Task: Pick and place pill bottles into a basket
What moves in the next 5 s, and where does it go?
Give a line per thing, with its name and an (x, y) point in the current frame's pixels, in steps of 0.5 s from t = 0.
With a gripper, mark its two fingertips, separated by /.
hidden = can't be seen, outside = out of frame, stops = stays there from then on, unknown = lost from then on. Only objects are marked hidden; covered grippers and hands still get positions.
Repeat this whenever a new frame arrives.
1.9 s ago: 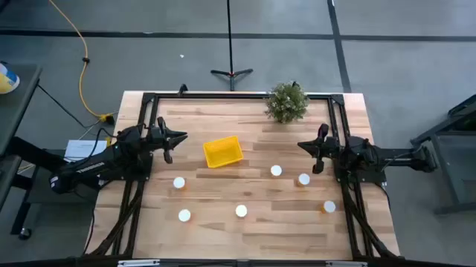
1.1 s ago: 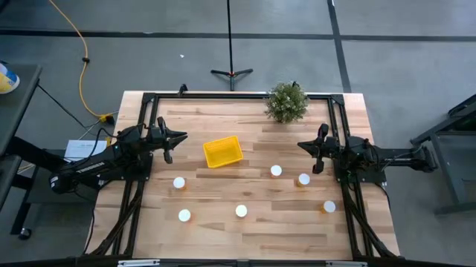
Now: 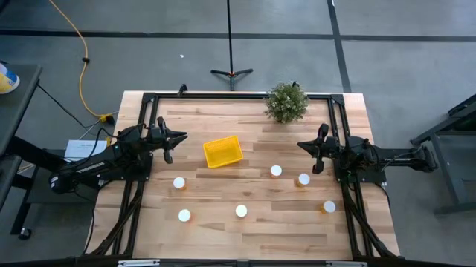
robot's left gripper: (186, 133)/(187, 137) (186, 133)/(187, 137) (186, 133)/(187, 137) (186, 133)/(187, 137) (186, 133)/(187, 137) (186, 133)/(187, 137) (186, 133)/(187, 137) (186, 133)/(187, 137) (186, 133)/(187, 137) (185, 133)/(186, 141) (177, 120)/(179, 132)
robot's right gripper: (297, 144)/(297, 144) (297, 144)/(297, 144) (297, 144)/(297, 144) (297, 144)/(297, 144) (297, 144)/(297, 144) (297, 144)/(297, 144) (297, 144)/(297, 144) (298, 143)/(298, 143) (298, 143)/(298, 143) (303, 146)/(303, 136) (309, 135)/(311, 124)

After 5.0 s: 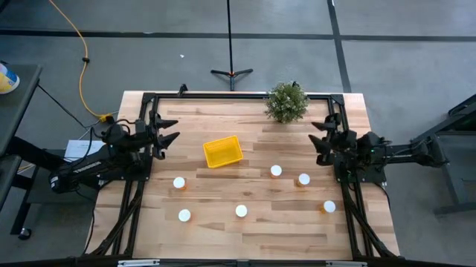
robot's right gripper: (309, 135)/(311, 124) (286, 135)/(290, 123) (283, 154)/(285, 142) (286, 173)/(287, 161) (293, 176)/(301, 163) (295, 184)/(306, 173) (297, 182)/(307, 171) (295, 182)/(305, 170) (294, 186)/(304, 175) stops

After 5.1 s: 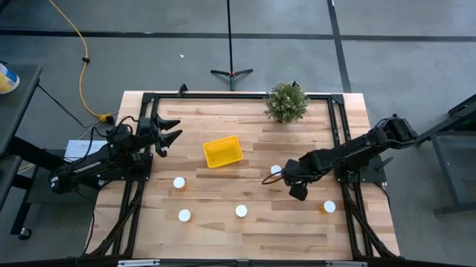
orange pill bottle with white cap: (303, 180) hidden hidden hidden (269, 162) (259, 154) (246, 146) (236, 142) (231, 140) (229, 139) (227, 141)
robot's right gripper: (297, 188)/(303, 174) (299, 186)/(303, 176) (299, 186)/(303, 177) (295, 185)/(298, 177) (276, 171)/(279, 161) (260, 158)/(261, 148) (248, 150)/(248, 141) (238, 144)/(237, 135) (231, 141)/(230, 131) (234, 142)/(232, 134) (232, 149)/(231, 140)

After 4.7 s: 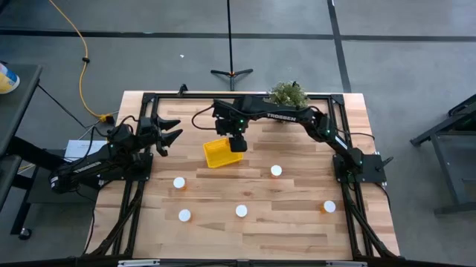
orange pill bottle with white cap: (228, 139) (226, 142) (223, 145) (219, 152) (217, 156) stops
robot's right gripper: (232, 143)/(231, 134) (232, 153)/(231, 144) (236, 155)/(234, 146) (236, 154)/(234, 143) (250, 149)/(250, 138) (255, 151)/(257, 138) (265, 176)/(266, 162) (277, 165)/(280, 154) (274, 177)/(277, 168) (270, 172)/(273, 161) (271, 180)/(275, 164)

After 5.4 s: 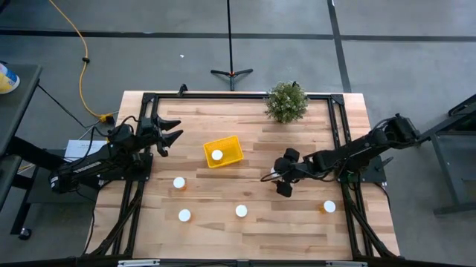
orange pill bottle with white cap: (276, 172) (276, 172) (274, 171) (262, 159) (247, 148) (234, 144) (231, 141) (231, 143) (229, 144) stops
robot's right gripper: (271, 182)/(275, 166) (273, 178)/(277, 166) (272, 176)/(274, 167) (259, 164)/(262, 155) (243, 148)/(245, 138) (231, 151)/(231, 141) (230, 145)/(231, 136) (230, 147)/(231, 138) (230, 146)/(231, 136) (233, 139)/(236, 128) (275, 159)/(279, 146)

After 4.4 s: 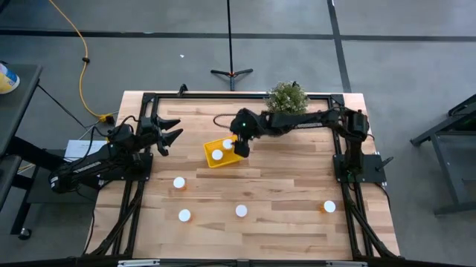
robot's right gripper: (231, 143)/(233, 131) (265, 152)/(269, 140) (290, 187)/(295, 174) (317, 209)/(326, 198) (319, 210)/(328, 199) (322, 209)/(329, 199) (325, 210)/(331, 198) (327, 212)/(332, 200) (327, 213)/(332, 201) (327, 210)/(331, 202) (326, 208)/(329, 201)

